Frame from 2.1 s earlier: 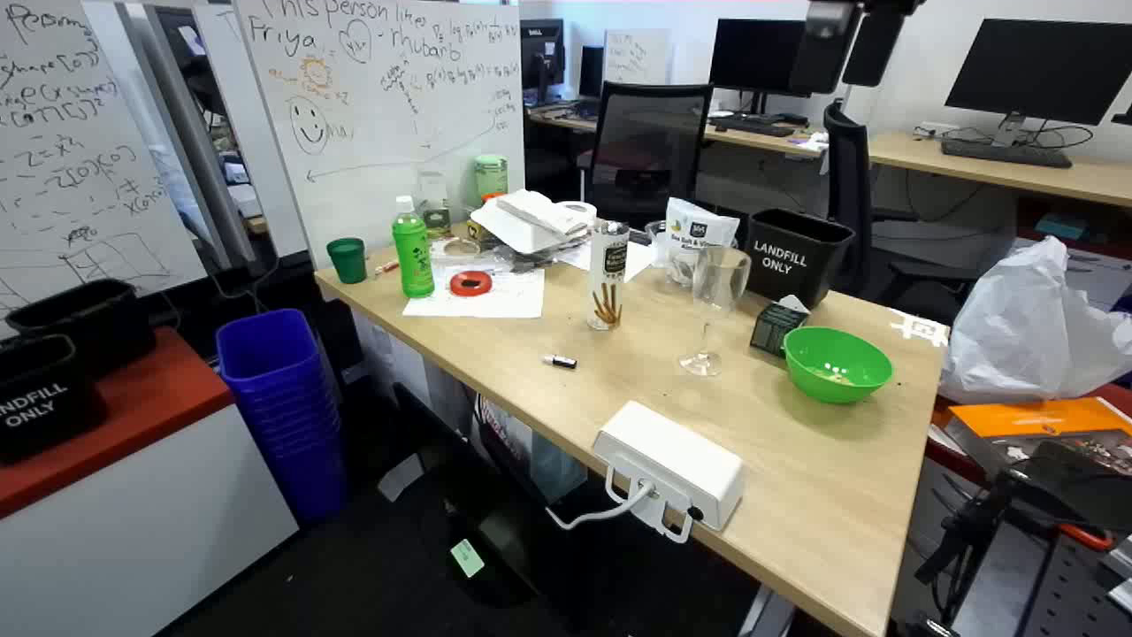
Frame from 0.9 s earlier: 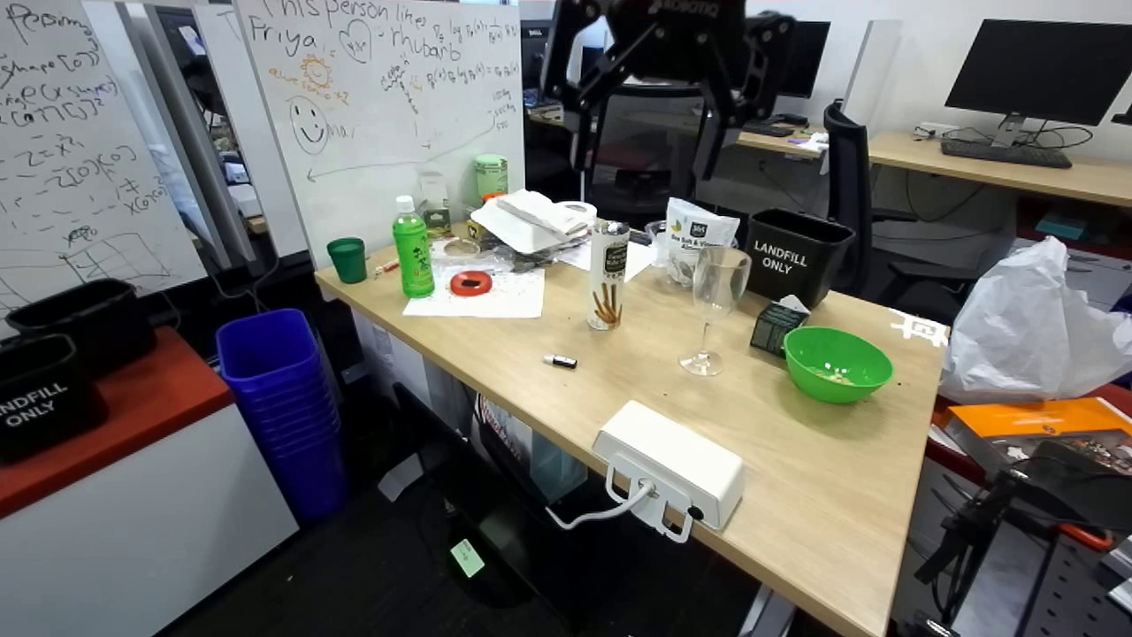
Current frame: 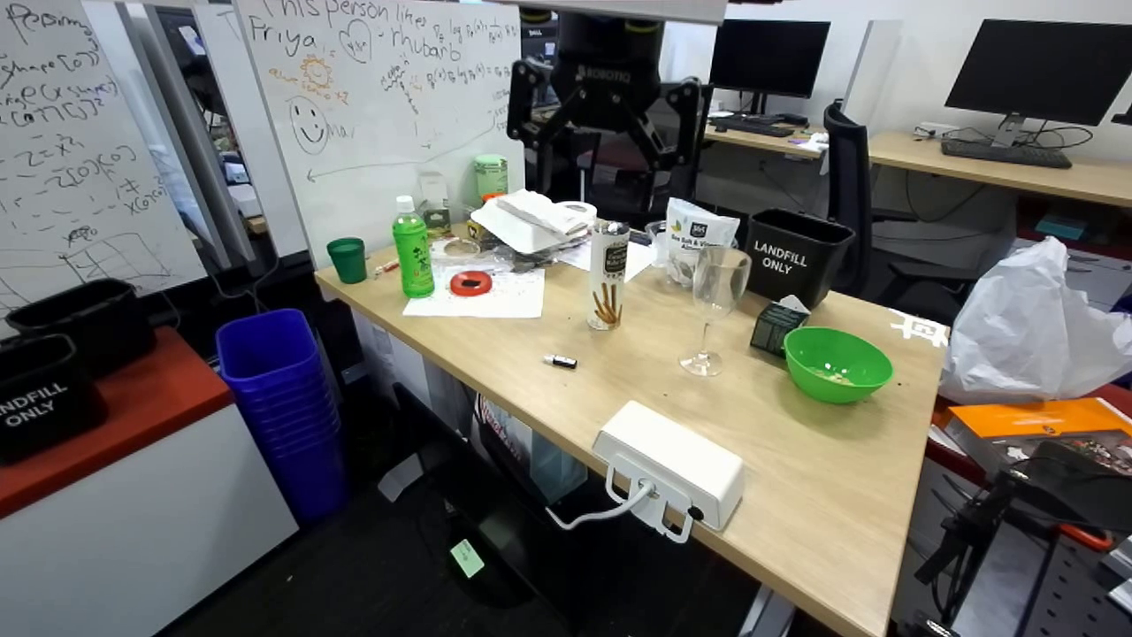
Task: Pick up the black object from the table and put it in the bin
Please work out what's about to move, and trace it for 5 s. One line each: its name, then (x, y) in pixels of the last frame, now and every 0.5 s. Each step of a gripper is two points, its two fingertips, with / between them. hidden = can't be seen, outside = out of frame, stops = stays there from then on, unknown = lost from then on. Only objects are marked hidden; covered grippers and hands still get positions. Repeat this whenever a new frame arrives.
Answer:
gripper: (639, 205)/(545, 189) (645, 227)/(557, 212) (587, 239)/(533, 218) (576, 285)/(554, 264) (573, 292)/(561, 272) (571, 302)/(572, 282) (571, 347)/(581, 322) (567, 362)/(579, 332) (562, 364)/(573, 332) (561, 373)/(572, 342) (564, 377)/(575, 349)

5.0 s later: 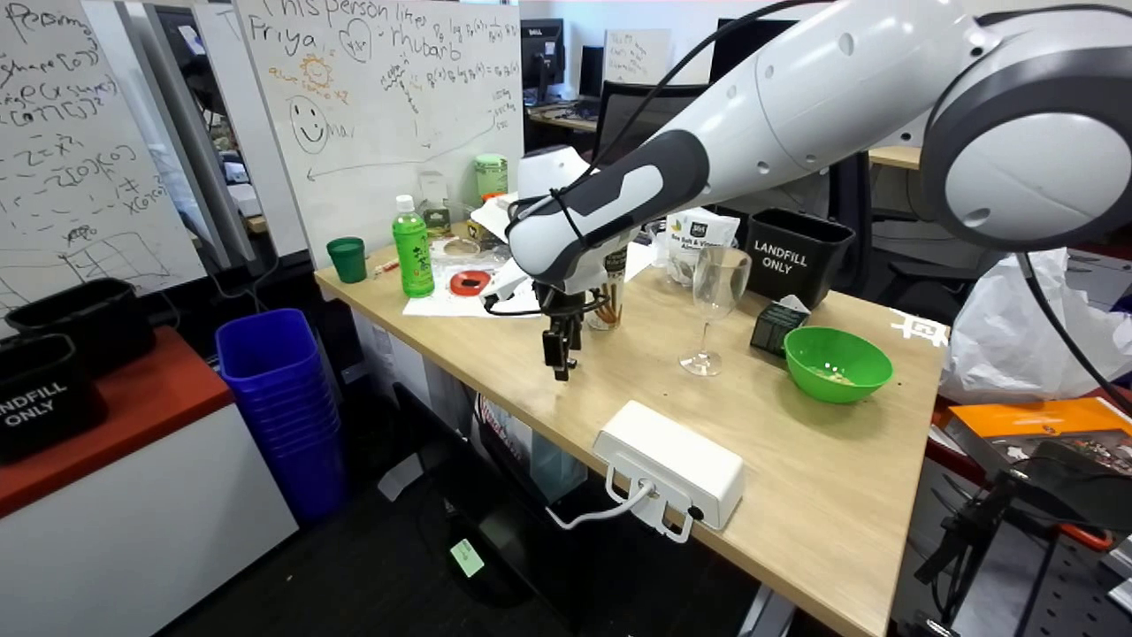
small black marker with white tip: (559, 361) (559, 361) (559, 361) (559, 365) (563, 357) (591, 276) (620, 196) (655, 147) (705, 162) (755, 177) (784, 193)
gripper: (564, 377)/(575, 349) (568, 380)/(577, 356) (567, 380)/(575, 358) (572, 368)/(575, 361) (569, 371)/(571, 366) (545, 309)/(548, 305) (570, 185)/(575, 182) (675, 158)/(681, 157) (693, 169)/(700, 168) (726, 178)/(734, 178) (820, 206)/(828, 207)

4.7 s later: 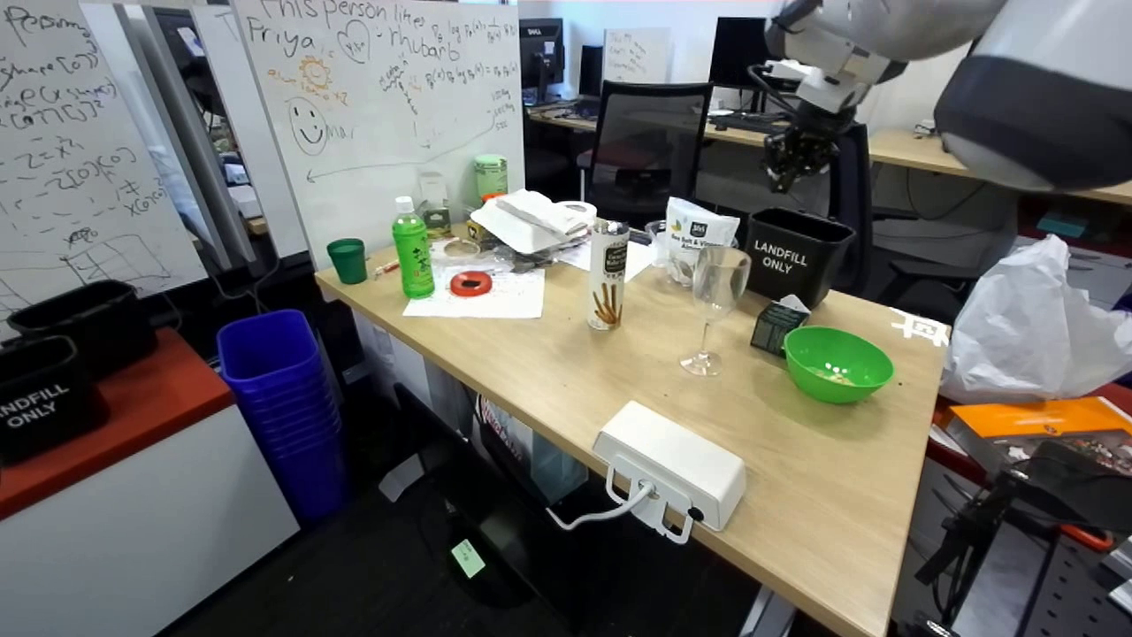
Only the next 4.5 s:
small black marker with white tip: (778, 184) (790, 202) (801, 219) (811, 235) (805, 228) (798, 219) (804, 223) hidden hidden hidden
gripper: (775, 188)/(782, 188) (842, 223)/(850, 224) (831, 233)/(839, 234) (807, 235)/(815, 236) (799, 227)/(806, 229) (789, 219)/(797, 221) (801, 222)/(808, 224) (794, 226)/(818, 232) (764, 172)/(805, 183) (736, 157)/(779, 161)

